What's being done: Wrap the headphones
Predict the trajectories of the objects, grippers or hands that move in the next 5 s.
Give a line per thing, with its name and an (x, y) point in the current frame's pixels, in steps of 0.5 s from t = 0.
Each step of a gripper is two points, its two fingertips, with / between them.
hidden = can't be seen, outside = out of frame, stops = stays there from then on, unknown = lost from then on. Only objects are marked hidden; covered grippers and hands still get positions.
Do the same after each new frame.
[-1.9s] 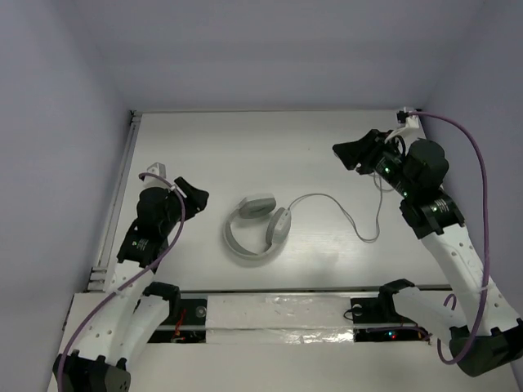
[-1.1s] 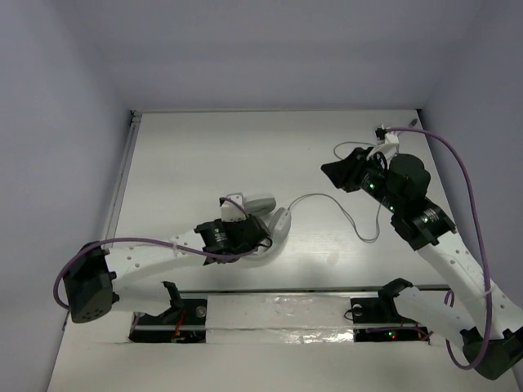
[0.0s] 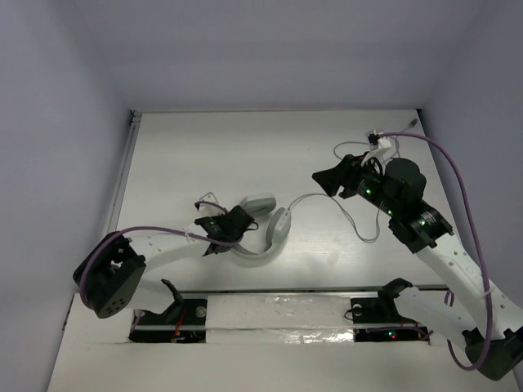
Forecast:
white over-ear headphones: (257, 226) (255, 223) (255, 222) (258, 215) (251, 190) (241, 165) (244, 148) (243, 130) (236, 107) (219, 92) (207, 108)
grey headphone cable with USB plug: (364, 186) (364, 186) (364, 186) (365, 185) (363, 179) (360, 173) (359, 167) (356, 162) (338, 160) (313, 167) (306, 175)
robot's left gripper: (224, 237)/(232, 232) (211, 215)/(230, 207) (216, 235)/(234, 228) (230, 229)/(232, 228) (213, 174)/(217, 173) (201, 160)/(204, 160) (207, 149)/(211, 149) (215, 116)/(217, 116) (215, 103)/(217, 102) (198, 110)/(200, 108) (165, 126)/(167, 124)
robot's right gripper: (313, 174)/(324, 171) (312, 173)/(323, 171) (312, 173)/(323, 171) (314, 175)/(320, 174) (302, 180)/(316, 176) (296, 182)/(314, 174) (294, 181)/(308, 178) (290, 181)/(300, 179) (269, 195)/(275, 193) (233, 240)/(235, 239) (253, 249)/(253, 249)

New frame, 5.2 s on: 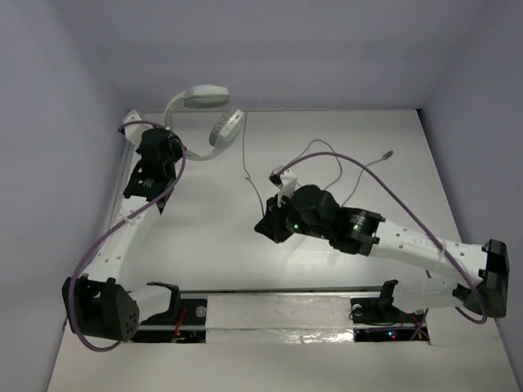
white over-ear headphones: (206, 122) (243, 153) (268, 177) (276, 191) (281, 197) (278, 184) (271, 164) (262, 130) (250, 99) (239, 105) (253, 147)
grey headphone cable with USB plug: (307, 178) (307, 184) (307, 187) (308, 189) (309, 191) (307, 186) (303, 178) (297, 166) (285, 154) (268, 177) (277, 205)
robot's left gripper: (172, 142)/(175, 140) (221, 157)/(224, 156) (235, 170)/(238, 169) (242, 183)/(246, 184) (251, 182)/(254, 183) (247, 167)/(250, 168) (238, 145)/(240, 146) (234, 123)/(236, 123) (213, 101)/(216, 99) (194, 116)/(198, 114) (217, 149)/(220, 148)
robot's right gripper: (254, 229)/(254, 229) (255, 194)/(255, 194) (284, 159)/(284, 159) (306, 142)/(306, 142) (309, 152)/(309, 152) (310, 156)/(310, 156) (291, 176)/(295, 175) (271, 196)/(276, 195) (242, 235)/(244, 233) (249, 250)/(249, 249) (255, 214)/(255, 214)

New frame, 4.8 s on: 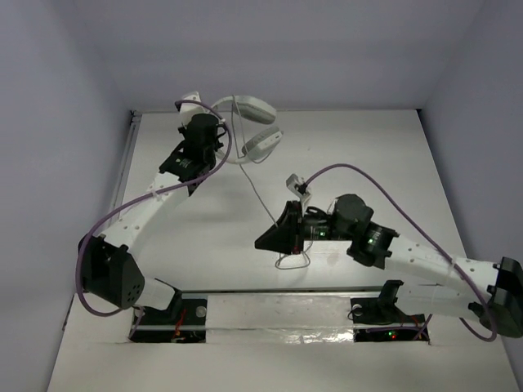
white over-ear headphones: (248, 129) (261, 175) (273, 177) (282, 172) (284, 154) (288, 163) (278, 186) (271, 205) (272, 214) (270, 194) (273, 160)
grey headphone cable with USB plug: (273, 194) (284, 222) (285, 221) (286, 219) (284, 209) (284, 214) (283, 223) (283, 229) (285, 227) (287, 215) (284, 193)
robot's left gripper: (204, 134)/(208, 133) (220, 169)/(224, 169) (229, 181)/(233, 182) (248, 166)/(252, 166) (252, 155)/(255, 154) (254, 162)/(257, 161) (241, 181)/(245, 182) (236, 192)/(240, 193) (241, 193)/(244, 194) (242, 172)/(245, 173) (242, 143)/(245, 144)
robot's right gripper: (254, 245)/(254, 245) (265, 193)/(265, 193) (264, 173)/(264, 173) (252, 215)/(252, 215) (240, 237)/(240, 237) (237, 220)/(237, 220) (265, 184)/(265, 184) (283, 175)/(283, 175) (306, 166)/(306, 166) (316, 163)/(316, 163) (290, 182)/(290, 182)

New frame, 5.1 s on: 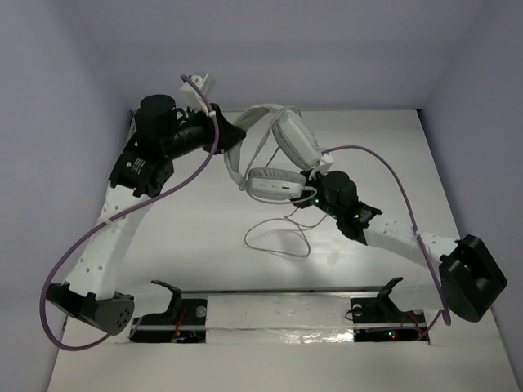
white over-ear headphones: (274, 153) (278, 116) (278, 109) (274, 99) (262, 98) (239, 117) (263, 159) (265, 143) (268, 136) (275, 144) (279, 168)
grey headphone cable with USB plug: (283, 188) (282, 167) (281, 163) (277, 156) (268, 165) (252, 193) (278, 207) (277, 200) (274, 198) (271, 202) (274, 211)
robot's left gripper: (242, 131)/(245, 132) (245, 108)/(248, 108) (246, 105)/(248, 104) (243, 98)/(246, 97) (221, 86)/(224, 84) (194, 123)/(198, 122) (221, 157)/(224, 156) (228, 149)/(231, 148) (242, 145)/(244, 144) (239, 153)/(241, 151) (247, 174)/(250, 173)
robot's right gripper: (284, 187)/(285, 187) (257, 205)/(258, 205) (248, 205)/(253, 203) (241, 199)/(247, 196) (235, 229)/(235, 229) (238, 241)/(238, 241) (259, 213)/(259, 213) (256, 228)/(256, 228) (241, 237)/(241, 237) (221, 244)/(221, 244) (234, 214)/(234, 214)

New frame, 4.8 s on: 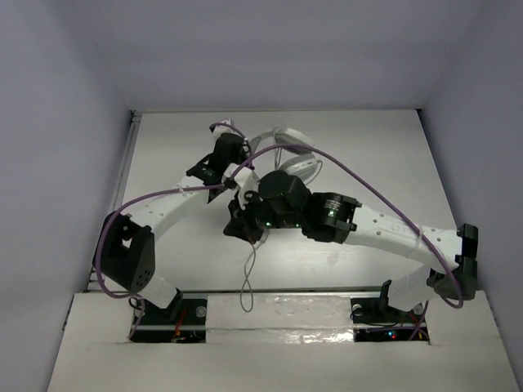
white over-ear headphones: (284, 157) (271, 186) (268, 207) (274, 204) (269, 190) (272, 175) (272, 153) (273, 144) (273, 138) (273, 130) (250, 103)
grey headphone cable with USB plug: (270, 207) (281, 215) (283, 213) (280, 204) (279, 194) (273, 181) (271, 172) (273, 164) (274, 160) (273, 155) (248, 154)
robot's left gripper: (247, 163)/(250, 162) (236, 181)/(240, 181) (234, 192)/(237, 193) (241, 186)/(244, 187) (235, 172)/(239, 173) (241, 153)/(245, 155) (239, 134)/(242, 135) (240, 129)/(243, 129) (239, 123)/(242, 123) (239, 116)/(242, 116) (207, 100)/(211, 99)
robot's right gripper: (223, 232)/(223, 232) (258, 190)/(258, 190) (283, 173)/(283, 173) (301, 158)/(301, 158) (306, 164)/(308, 163) (280, 172)/(288, 169) (283, 173)/(284, 173) (304, 179)/(313, 179) (279, 208)/(288, 206) (270, 216)/(270, 216) (240, 265)/(240, 265)

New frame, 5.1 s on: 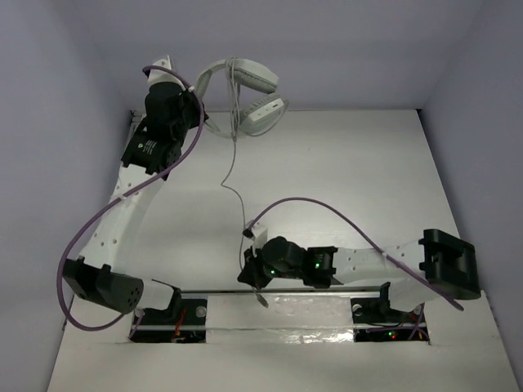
white over-ear headphones: (244, 97) (236, 126) (260, 148) (278, 179) (284, 196) (281, 194) (279, 184) (276, 161) (270, 146) (269, 153) (267, 156)
grey headphone cable with USB plug: (242, 154) (239, 163) (262, 164) (281, 178) (287, 190) (285, 191) (282, 185) (277, 169) (277, 158) (271, 166) (271, 169)
robot's left gripper: (199, 103)/(202, 102) (194, 130)/(198, 129) (220, 148)/(223, 148) (243, 170)/(247, 170) (250, 180)/(253, 181) (260, 182)/(263, 184) (251, 160)/(254, 161) (247, 142)/(250, 142) (241, 144)/(243, 143) (241, 154)/(243, 152) (236, 160)/(239, 158)
robot's right gripper: (238, 276)/(238, 276) (245, 254)/(245, 254) (265, 197)/(265, 197) (299, 130)/(299, 130) (312, 110)/(312, 110) (319, 122)/(319, 122) (316, 140)/(316, 140) (303, 163)/(303, 163) (288, 179)/(288, 179) (264, 196)/(264, 196) (267, 197)/(267, 197)

